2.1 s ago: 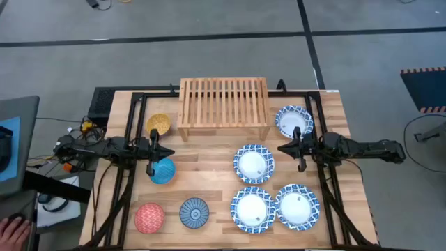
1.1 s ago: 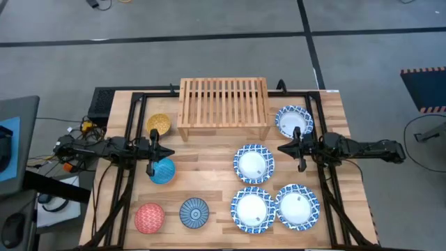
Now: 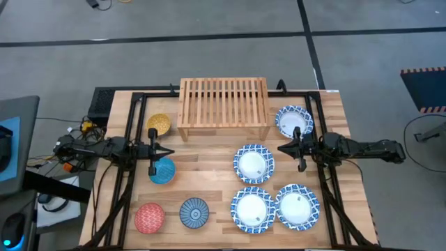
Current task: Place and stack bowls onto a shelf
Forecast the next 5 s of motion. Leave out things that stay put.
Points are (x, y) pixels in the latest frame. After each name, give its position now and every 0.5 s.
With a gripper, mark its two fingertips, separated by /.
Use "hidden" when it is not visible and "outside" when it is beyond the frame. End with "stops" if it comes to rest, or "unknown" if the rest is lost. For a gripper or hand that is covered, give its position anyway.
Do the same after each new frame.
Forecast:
robot's left gripper: (175, 152)/(175, 152) (170, 143)/(170, 143) (166, 127)/(166, 127) (172, 133)/(172, 136) (179, 133)/(180, 141) (183, 130)/(185, 138) (193, 128)/(195, 136) (197, 124)/(201, 132) (205, 119)/(209, 126) stops
robot's right gripper: (277, 149)/(277, 148) (280, 143)/(280, 142) (285, 122)/(285, 122) (284, 118)/(284, 118) (268, 121)/(270, 118) (274, 115)/(280, 110) (287, 117)/(294, 113) (289, 117)/(296, 111) (295, 122)/(302, 117) (297, 135)/(304, 132) (285, 136)/(292, 130)

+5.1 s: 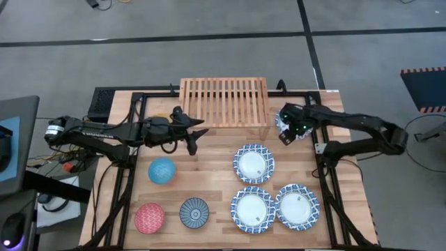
blue and white patterned plate: (294, 123) (299, 123) (298, 121) (293, 115) (288, 108) (282, 101) (276, 97) (266, 98) (256, 100) (250, 101) (245, 97)
robot's left gripper: (205, 122)/(209, 129) (205, 123)/(208, 130) (204, 115)/(208, 121) (204, 114)/(208, 120) (200, 101)/(206, 107) (219, 111)/(225, 116) (235, 104)/(241, 111) (236, 99)/(242, 106) (233, 92)/(240, 98) (233, 93)/(240, 98) (233, 91)/(234, 92)
robot's right gripper: (286, 137)/(293, 132) (288, 138)/(291, 136) (291, 132)/(292, 132) (289, 131)/(289, 131) (285, 121)/(286, 121) (282, 122)/(282, 121) (277, 112)/(277, 112) (269, 114)/(269, 114) (266, 113)/(265, 113) (260, 112)/(260, 111) (257, 111)/(257, 111)

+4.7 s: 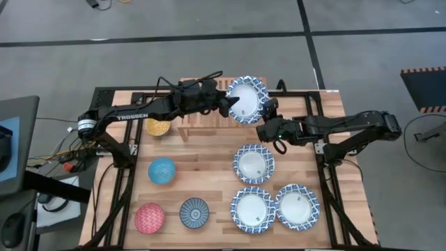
blue and white patterned plate: (247, 100) (242, 95) (222, 96) (202, 97) stops
robot's left gripper: (233, 93)/(239, 97) (227, 87)/(228, 87) (197, 90)/(197, 90) (186, 89)/(192, 91) (190, 72)/(198, 78) (201, 91)/(208, 97) (206, 99)/(211, 106) (193, 83)/(200, 91) (193, 85)/(199, 94) (214, 129)/(219, 137) (237, 165)/(243, 171)
robot's right gripper: (258, 112)/(258, 111) (255, 109)/(256, 106) (245, 104)/(251, 92) (246, 107)/(252, 98) (241, 118)/(247, 111) (218, 116)/(223, 108) (216, 102)/(223, 94) (241, 109)/(249, 102) (267, 147)/(275, 143) (269, 154)/(277, 151) (275, 156)/(283, 153)

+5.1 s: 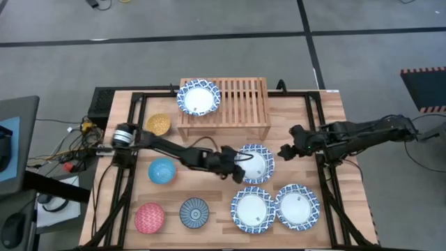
blue and white patterned plate: (199, 97) (199, 97) (199, 97) (199, 97) (199, 97) (199, 97) (199, 97) (199, 97) (201, 99) (207, 105) (207, 106)
blue and white patterned plate: (254, 164) (262, 162) (266, 162) (267, 167) (269, 167) (255, 133) (229, 102) (201, 84) (201, 100) (203, 101) (204, 104)
blue and white patterned plate: (298, 207) (298, 207) (298, 207) (298, 207) (303, 213) (307, 218) stops
robot's left gripper: (239, 166)/(245, 171) (245, 162)/(253, 166) (245, 158)/(253, 161) (248, 162)/(252, 163) (260, 166)/(260, 166) (247, 121)/(248, 122) (201, 78)/(201, 78) (188, 76)/(189, 76) (189, 88)/(189, 88) (188, 82)/(193, 84) (190, 74)/(195, 77)
robot's right gripper: (277, 155)/(285, 152) (284, 155)/(290, 151) (287, 155)/(293, 151) (288, 155)/(294, 150) (291, 152)/(297, 147) (294, 145)/(299, 141) (294, 141)/(300, 138) (292, 136)/(299, 134) (293, 131)/(300, 130) (291, 130)/(298, 129) (284, 132)/(291, 131)

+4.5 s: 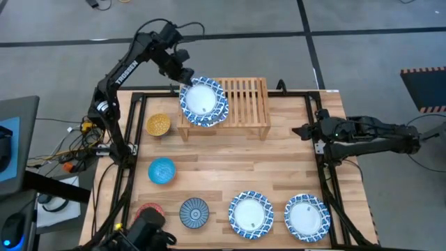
blue and white patterned plate: (207, 105) (207, 106) (206, 108) (206, 108) (204, 105) (202, 100) stops
blue and white patterned plate: (307, 218) (307, 218) (307, 218) (307, 218) (307, 218) (307, 218) (307, 218) (307, 218) (303, 221) (289, 197) (263, 157)
blue and white patterned plate: (251, 215) (251, 215) (251, 215) (251, 215) (251, 215) (251, 215) (251, 215) (251, 215) (251, 215) (247, 213) (236, 199)
robot's left gripper: (188, 82)/(193, 84) (190, 74)/(195, 77) (194, 82)/(198, 85) (207, 95)/(210, 101) (203, 102)/(205, 107) (199, 92)/(202, 96) (216, 87)/(218, 92) (227, 117)/(229, 123) (227, 121)/(228, 126) (233, 131)/(234, 139) (245, 133)/(249, 142)
robot's right gripper: (291, 130)/(298, 129) (284, 132)/(291, 131) (279, 132)/(287, 131) (279, 132)/(287, 131) (279, 133)/(287, 132) (278, 143)/(285, 140) (295, 195)/(296, 186) (301, 205)/(302, 194) (298, 203)/(298, 202) (289, 181)/(289, 181) (271, 144)/(271, 144)

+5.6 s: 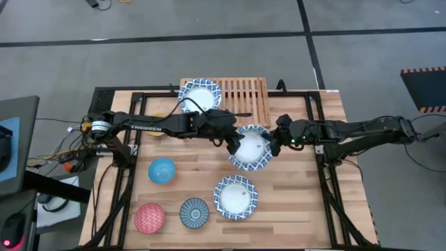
blue and white patterned plate: (250, 147) (238, 131) (201, 91) (202, 93) stops
blue and white patterned plate: (236, 197) (236, 197) (236, 197) (236, 197) (236, 197) (236, 197) (236, 197) (233, 187) (228, 164) (222, 141) (211, 103)
robot's left gripper: (242, 130)/(244, 135) (232, 111)/(232, 111) (192, 78)/(192, 78) (192, 83)/(195, 84) (180, 78)/(187, 82) (180, 79)/(186, 85) (195, 109)/(200, 117) (206, 127)/(209, 135) (222, 138)/(225, 146) (223, 139)/(223, 140) (212, 90)/(212, 90)
robot's right gripper: (261, 136)/(261, 136) (256, 127)/(257, 123) (260, 111)/(262, 105) (255, 116)/(257, 111) (253, 127)/(257, 123) (248, 172)/(253, 166) (245, 195)/(250, 189) (244, 179)/(244, 179) (242, 154)/(243, 154) (240, 144)/(241, 144) (246, 109)/(253, 104)

